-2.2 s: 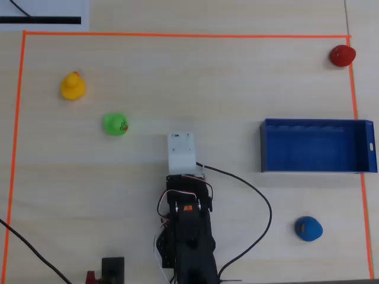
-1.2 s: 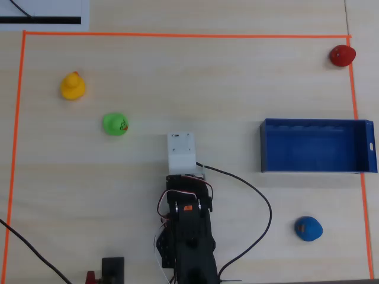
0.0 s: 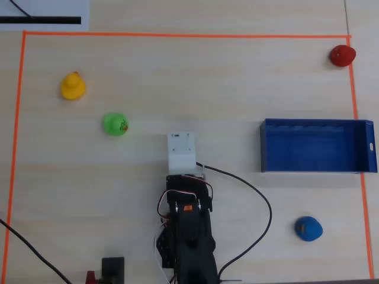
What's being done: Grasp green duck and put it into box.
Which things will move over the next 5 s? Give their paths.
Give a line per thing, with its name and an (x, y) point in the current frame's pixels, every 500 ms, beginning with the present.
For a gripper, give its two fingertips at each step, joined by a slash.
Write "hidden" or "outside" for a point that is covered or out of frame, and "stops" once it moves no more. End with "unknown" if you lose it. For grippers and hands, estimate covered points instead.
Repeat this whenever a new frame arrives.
green rubber duck: (115, 124) (115, 124) (115, 124) (115, 124) (115, 124) (115, 124) (115, 124) (115, 124) (115, 124) (118, 122) (131, 113)
gripper: (184, 177)/(184, 177) (184, 177)/(184, 177) (184, 177)/(184, 177) (183, 176)/(183, 176) (161, 133)/(161, 133) (142, 98)/(116, 101) (124, 109)/(95, 111) (122, 117)/(95, 120) (134, 122)/(107, 124) (132, 120)/(114, 121) (131, 116)/(126, 117)

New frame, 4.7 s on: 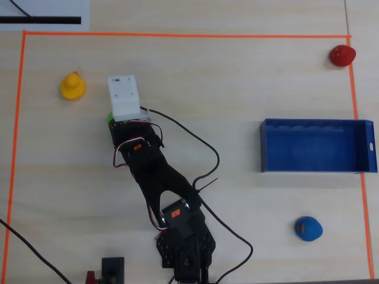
green rubber duck: (120, 121) (138, 107) (198, 74) (284, 101) (327, 126) (326, 131) (324, 137) (323, 140) stops
gripper: (131, 119)/(125, 119) (141, 107)/(136, 107) (204, 78)/(200, 74) (297, 107)/(296, 101) (336, 132)/(336, 127) (338, 146)/(338, 142) (336, 147)/(335, 140) (337, 139)/(335, 131) (296, 92)/(296, 92) (219, 131)/(219, 131) (201, 156)/(201, 156)

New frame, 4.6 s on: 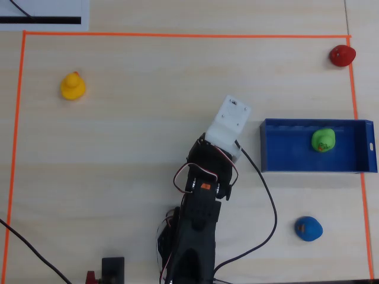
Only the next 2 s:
gripper: (214, 137)/(214, 137) (197, 160)/(197, 160) (190, 170)/(190, 170) (186, 176)/(186, 176) (186, 176)/(186, 176)

